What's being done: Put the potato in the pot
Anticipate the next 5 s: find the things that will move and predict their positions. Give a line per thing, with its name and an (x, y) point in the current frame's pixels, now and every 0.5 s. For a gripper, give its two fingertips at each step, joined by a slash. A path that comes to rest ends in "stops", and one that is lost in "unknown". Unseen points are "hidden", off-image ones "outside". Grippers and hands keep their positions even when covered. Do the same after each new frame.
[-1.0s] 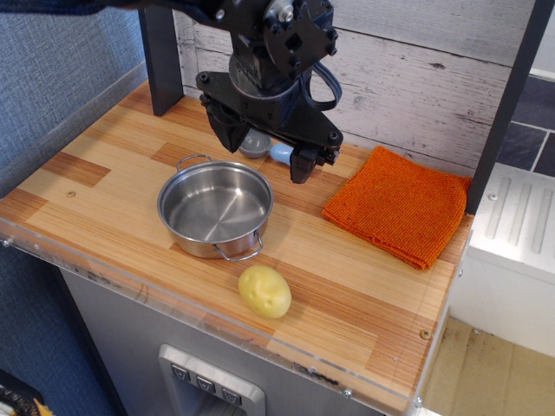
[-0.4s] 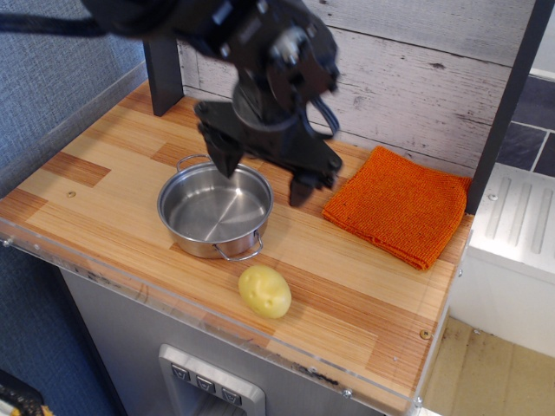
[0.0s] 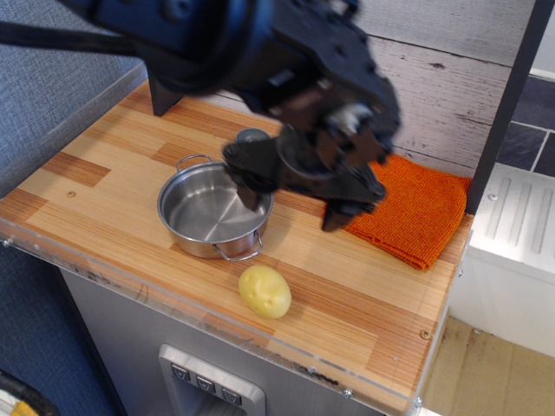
yellow potato: (265, 291) (265, 291) (265, 291) (272, 290) (287, 282) (300, 244) (313, 205) (267, 178) (242, 179) (229, 201) (225, 214)
black robot gripper: (251, 208)/(329, 230) (257, 276)/(339, 266) (234, 320)/(314, 287) (244, 317)/(315, 290) (262, 308)/(316, 289) (273, 267)/(330, 252) (284, 227)/(345, 216) (241, 199)/(298, 187) (219, 204)/(271, 184) (209, 228)/(257, 205) (200, 237)/(250, 209)

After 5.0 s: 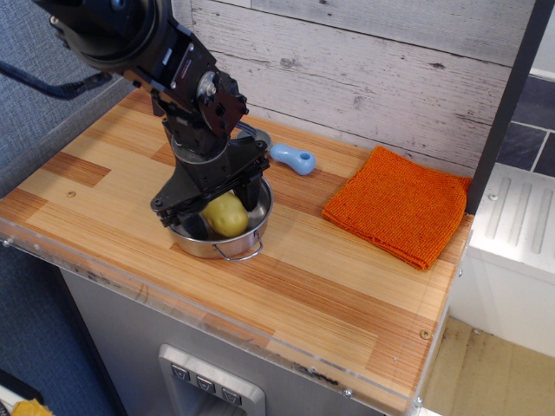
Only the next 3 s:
yellow potato: (225, 214) (211, 216) (206, 218) (227, 210) (218, 214) (226, 212) (224, 212)
black robot gripper: (200, 237)/(250, 209) (184, 232)/(242, 201) (179, 188)/(243, 159) (189, 145)/(261, 123) (192, 136)/(265, 116) stops

